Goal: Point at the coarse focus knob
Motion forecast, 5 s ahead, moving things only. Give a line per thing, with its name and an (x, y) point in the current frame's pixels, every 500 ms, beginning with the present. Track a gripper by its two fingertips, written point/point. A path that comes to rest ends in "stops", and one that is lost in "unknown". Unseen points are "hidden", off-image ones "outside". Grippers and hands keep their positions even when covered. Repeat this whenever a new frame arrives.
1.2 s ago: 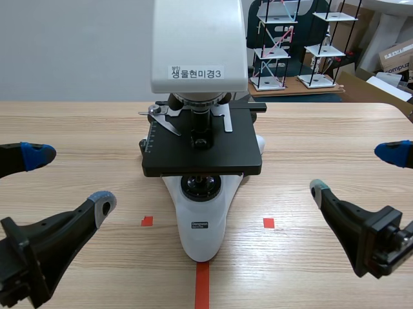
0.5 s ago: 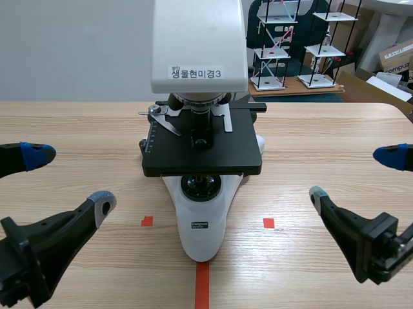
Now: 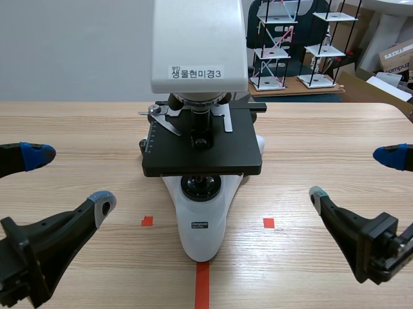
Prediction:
right gripper: (313, 190)/(374, 154) (330, 162)/(359, 148) (344, 78)/(350, 79) (317, 36)/(321, 37) (284, 44)/(287, 44) (271, 58)/(274, 57) (265, 64)/(268, 62) stops

